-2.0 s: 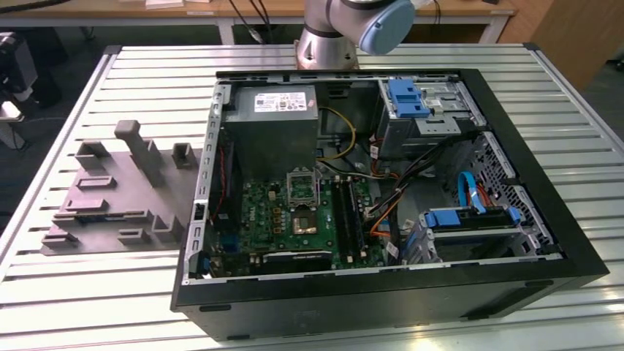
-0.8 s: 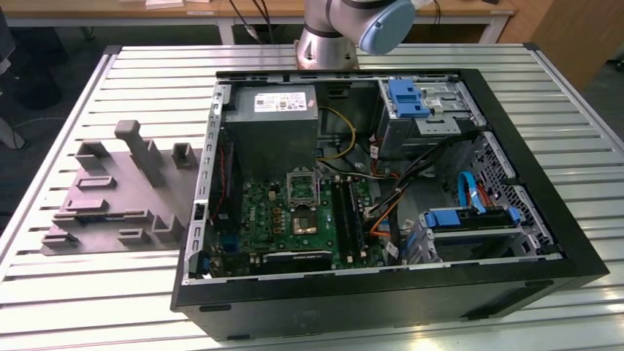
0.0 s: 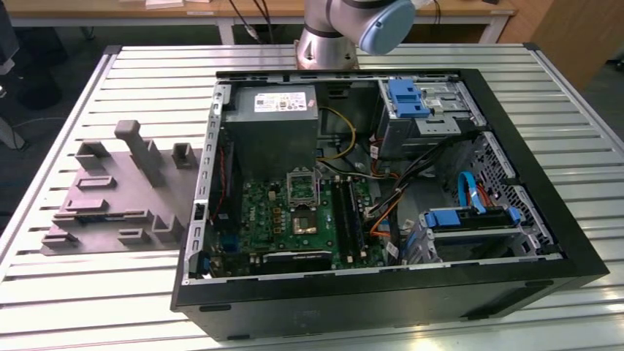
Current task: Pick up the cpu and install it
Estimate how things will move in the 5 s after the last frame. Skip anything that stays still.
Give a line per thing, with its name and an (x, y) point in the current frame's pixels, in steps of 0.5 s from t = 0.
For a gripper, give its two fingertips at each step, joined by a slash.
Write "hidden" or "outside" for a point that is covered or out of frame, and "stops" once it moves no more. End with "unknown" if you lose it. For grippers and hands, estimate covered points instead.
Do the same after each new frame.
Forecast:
square silver CPU: hidden (3, 87) (8, 87) (16, 87) (25, 87) (36, 87) (46, 87) (54, 87) (59, 87) (65, 87) (73, 87)
gripper: (19, 99)/outside (28, 98)/outside (37, 98)/(5, 98) (46, 97)/(14, 98) (55, 97)/(23, 98) (66, 96)/(34, 97) (74, 96)/(42, 97) (80, 96)/(48, 97) (86, 96)/(54, 96) (90, 96)/(58, 97) (100, 96)/(69, 97)

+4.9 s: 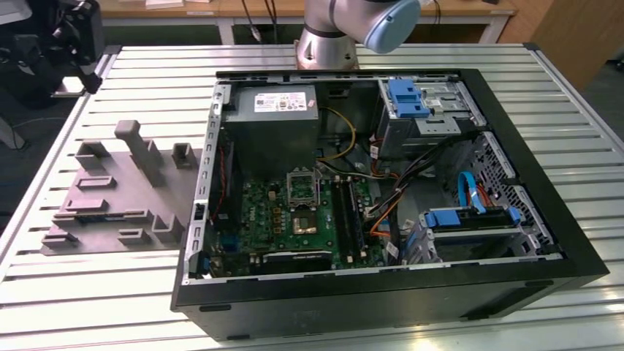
square silver CPU: (70, 87) (86, 87) (104, 88) (124, 88) (147, 89) (165, 89) (187, 89) (207, 90) (226, 91) (244, 92) (263, 93)
gripper: (97, 96)/(66, 97) (113, 96)/(81, 97) (130, 96)/(99, 97) (149, 96)/(118, 97) (168, 96)/(137, 97) (187, 96)/(157, 97) (206, 96)/(176, 97) (225, 97)/(195, 97) (243, 97)/(214, 98) (262, 98)/(232, 99) (279, 98)/(250, 99)

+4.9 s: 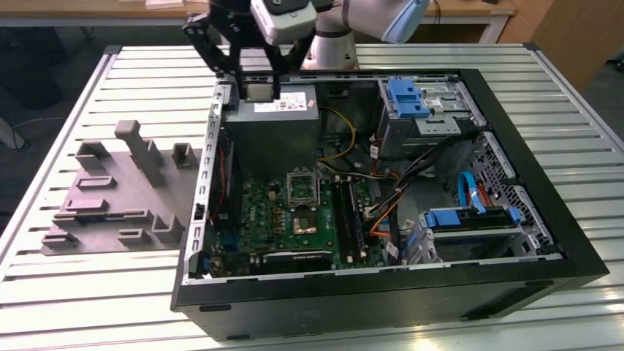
square silver CPU: (259, 93) (277, 93) (288, 95) (296, 98) (301, 100) (306, 102) (311, 104) (316, 106) (318, 107) stops
gripper: (276, 98)/(246, 99) (293, 99)/(264, 99) (307, 99)/(278, 100) (312, 102)/(283, 103) (315, 107)/(285, 108) (320, 110)/(291, 111) (333, 111)/(304, 112) stops

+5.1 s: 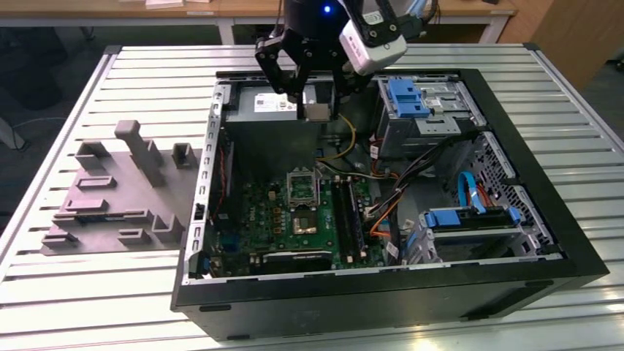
square silver CPU: (317, 112) (317, 119) (317, 125) (317, 131) (317, 136) (316, 142) (315, 148) (314, 154) (312, 160) stops
gripper: (333, 117)/(304, 118) (333, 124)/(304, 125) (333, 130)/(304, 131) (333, 136)/(305, 138) (333, 141)/(305, 143) (332, 148)/(303, 150) (330, 153)/(302, 155) (330, 159)/(302, 161) (329, 164)/(301, 166) stops

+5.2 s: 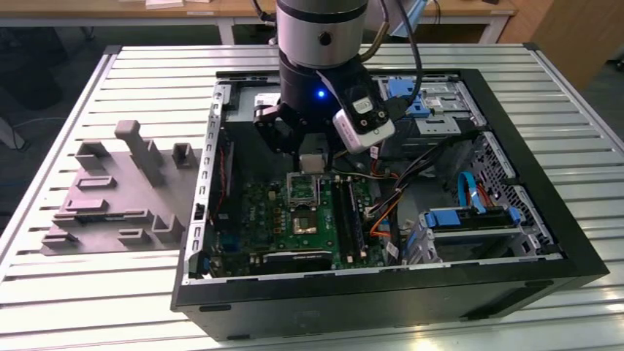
square silver CPU: (312, 164) (312, 167) (312, 170) (312, 175) (311, 179) (311, 184) (311, 190) (311, 194) (311, 197) stops
gripper: (328, 168)/(301, 169) (328, 170)/(301, 171) (328, 174)/(301, 176) (328, 178)/(301, 180) (327, 182)/(301, 184) (327, 188)/(301, 189) (327, 194)/(302, 196) (327, 198)/(302, 199) (327, 201)/(302, 203) stops

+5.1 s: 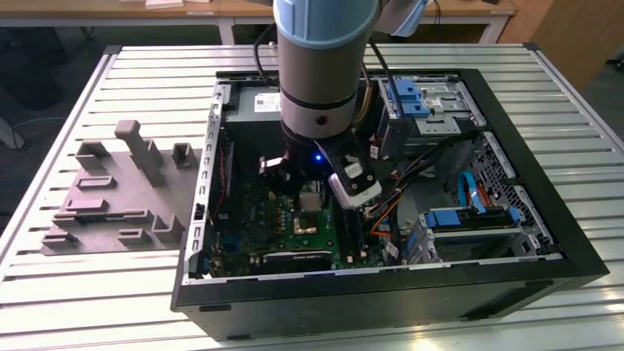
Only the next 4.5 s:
square silver CPU: (310, 202) (309, 205) (307, 207) (306, 210) (306, 211) (306, 213) (305, 215) stops
gripper: (326, 205)/(302, 207) (325, 208)/(301, 210) (324, 211)/(300, 213) (322, 213)/(299, 214) (322, 213)/(299, 214) (322, 216)/(298, 218) (321, 218)/(298, 220) stops

